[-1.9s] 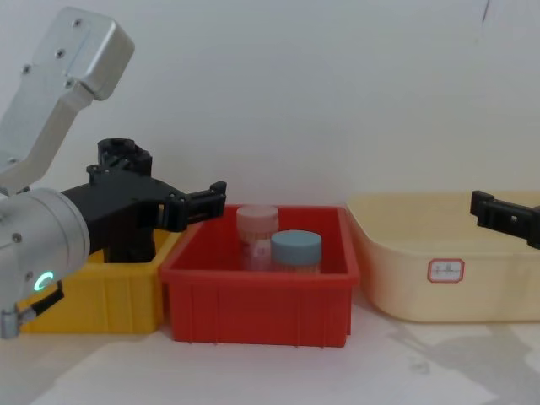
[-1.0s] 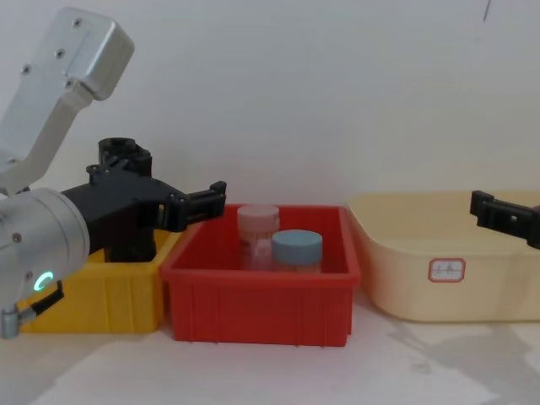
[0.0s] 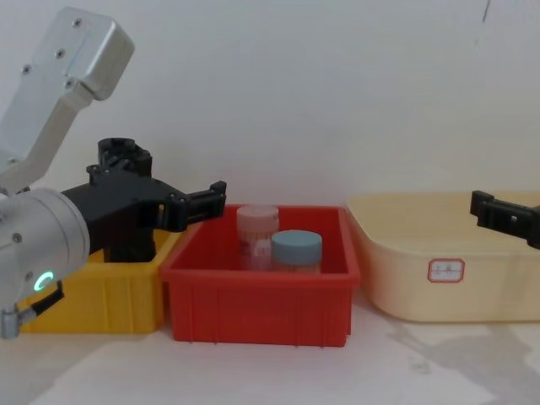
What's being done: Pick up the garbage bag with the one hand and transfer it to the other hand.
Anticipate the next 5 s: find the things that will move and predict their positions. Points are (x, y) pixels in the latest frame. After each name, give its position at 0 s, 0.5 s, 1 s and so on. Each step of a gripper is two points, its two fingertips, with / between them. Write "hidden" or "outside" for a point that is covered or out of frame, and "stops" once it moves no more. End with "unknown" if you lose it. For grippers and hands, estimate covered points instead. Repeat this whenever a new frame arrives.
black garbage bag roll: (129, 229) (129, 229) (129, 229) (129, 229) (129, 229) (129, 229) (135, 229) (139, 198) (144, 147) (165, 64) (217, 54)
robot's left gripper: (156, 162)/(226, 189) (128, 165)/(199, 193) (73, 164)/(145, 186) (66, 170)/(134, 187) (99, 181)/(161, 197) (122, 186)/(178, 204) (140, 191)/(170, 202) (145, 187)/(168, 196) (150, 106)/(173, 112) (164, 6)/(187, 10) (221, 2)/(243, 2)
robot's right gripper: (472, 193)/outside (472, 192)/outside (472, 193)/outside (472, 193)/outside (472, 193)/outside (472, 192)/outside (472, 192)/outside (472, 192)/outside (472, 193)/outside (470, 178)/outside (440, 117)/(510, 106)

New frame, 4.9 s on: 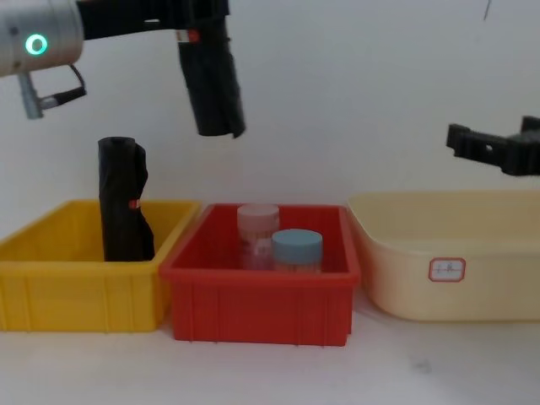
black garbage bag roll: (206, 52) (264, 62) (318, 71) (354, 77) (375, 83) (393, 89) (395, 89) (394, 88) (412, 86) (429, 86) (433, 166)
robot's left gripper: (207, 0)/(230, 1) (273, 13)/(295, 11) (325, 25)/(346, 23) (369, 28)/(389, 27) (394, 33)/(414, 33) (413, 40)/(432, 41) (420, 44)/(440, 45) (421, 45)/(444, 47) (405, 45)/(449, 48) (337, 43)/(387, 46) (256, 46)/(307, 49)
robot's right gripper: (449, 127)/(520, 116) (396, 103)/(459, 89) (360, 106)/(416, 90) (358, 109)/(414, 96) (356, 116)/(410, 114) (345, 108)/(396, 118) (348, 104)/(381, 114) (349, 102)/(377, 112) (363, 99)/(393, 108) (385, 105)/(415, 110) (401, 110)/(431, 112)

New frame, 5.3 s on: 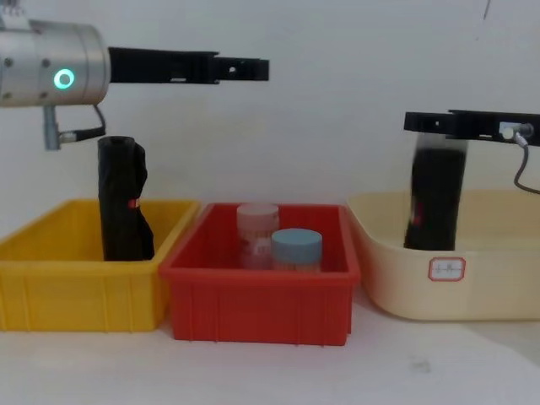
black garbage bag roll: (434, 224) (452, 223) (497, 245) hidden hidden hidden hidden hidden hidden hidden hidden
robot's left gripper: (219, 66)/(272, 69) (184, 87)/(239, 89) (174, 94)/(229, 95) (171, 96)/(227, 97) stops
robot's right gripper: (406, 114)/(443, 115) (422, 103)/(478, 101) (431, 48)/(491, 45) (410, 32)/(467, 28) (357, 74)/(408, 66) (284, 124)/(330, 101) (244, 156)/(285, 123) (243, 179)/(279, 140) (249, 194)/(280, 155) (256, 213)/(286, 176) (262, 236)/(290, 198)

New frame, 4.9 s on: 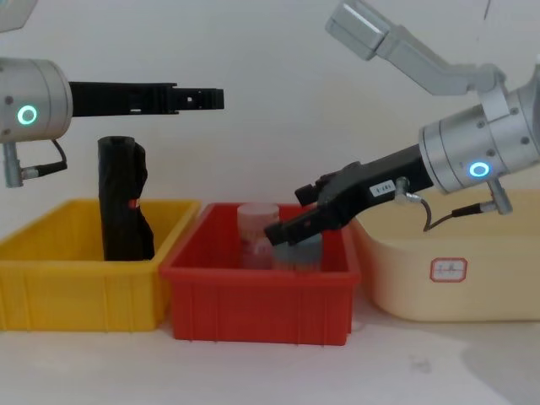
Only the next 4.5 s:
blue-lidded toothpick jar: (296, 273) (296, 273) (296, 273) (299, 267) (312, 230) (333, 172) (368, 129) (411, 239) (428, 259) (428, 259)
robot's right gripper: (261, 233)/(290, 195) (264, 247)/(291, 209) (265, 255)/(291, 218) (271, 253)/(290, 227) (271, 210)/(293, 189) (296, 130)/(320, 117) (352, 95)/(377, 87) (391, 96)/(430, 86) (391, 88)/(441, 77) (365, 78)/(423, 69)

